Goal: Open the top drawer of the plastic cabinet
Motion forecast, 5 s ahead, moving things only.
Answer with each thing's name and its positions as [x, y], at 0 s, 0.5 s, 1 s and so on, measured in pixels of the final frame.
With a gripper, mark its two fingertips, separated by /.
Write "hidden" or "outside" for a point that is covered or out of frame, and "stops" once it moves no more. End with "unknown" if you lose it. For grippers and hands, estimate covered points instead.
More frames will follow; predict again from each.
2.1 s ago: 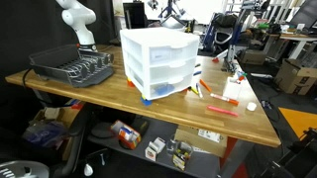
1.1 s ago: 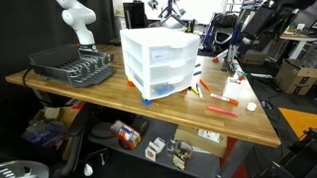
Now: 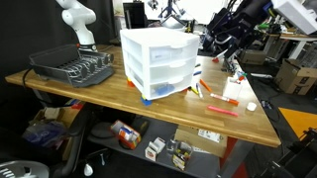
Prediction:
gripper: [225, 56]/[205, 48] [205, 56]/[186, 40] [204, 54]/[186, 37] [197, 41]/[182, 20] [207, 22]/[197, 0] [206, 23]/[196, 1] [196, 20]/outside [193, 33]/[181, 9] [189, 42]/[178, 18] [188, 58]/[177, 36] [190, 51]/[180, 30]

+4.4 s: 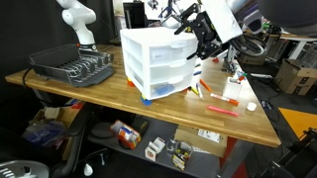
gripper: [188, 57]/[176, 34] [191, 51]/[180, 29] [187, 55]/[177, 34] [190, 51]/[180, 30] [188, 48]/[180, 30] [186, 53]/[177, 33] [186, 58]/[177, 42] [185, 55]/[178, 42] [183, 55]/[177, 43] [180, 48]/[178, 43] [181, 47]/[179, 43]

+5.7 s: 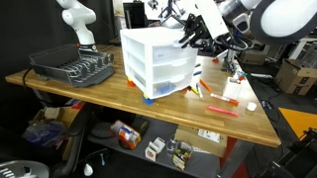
gripper: [182, 46]/[180, 42] [181, 47]/[179, 43] [180, 46]/[178, 42] [185, 49]/[181, 39] [190, 52]/[181, 33] [190, 47]/[181, 27] [186, 50]/[176, 30] [186, 48]/[176, 29] [182, 52]/[174, 38] [177, 48]/[173, 42] [176, 48]/[174, 43]

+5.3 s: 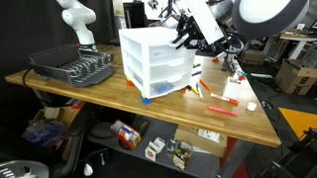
translucent plastic drawer: [160, 46] [159, 46] [159, 46] [159, 47] [159, 47] [159, 48] [159, 48] [160, 49] [163, 51] [166, 54] [168, 56]
gripper: [177, 47]/[174, 43] [175, 47]/[172, 43] [175, 47]/[172, 43] [173, 47]/[171, 42] [172, 49]/[169, 44] [172, 50]/[169, 45] [173, 50]/[171, 46] [175, 51]/[172, 46] [174, 51]/[171, 46] [181, 54]/[178, 49] [193, 69]/[189, 64]

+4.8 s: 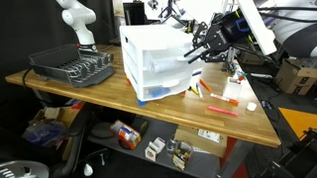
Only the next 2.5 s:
gripper: [188, 61]/[185, 56] [196, 72]/[192, 67] [194, 65]/[192, 62] [193, 56]/[188, 45] [195, 49]/[184, 21] [196, 46]/[184, 16]

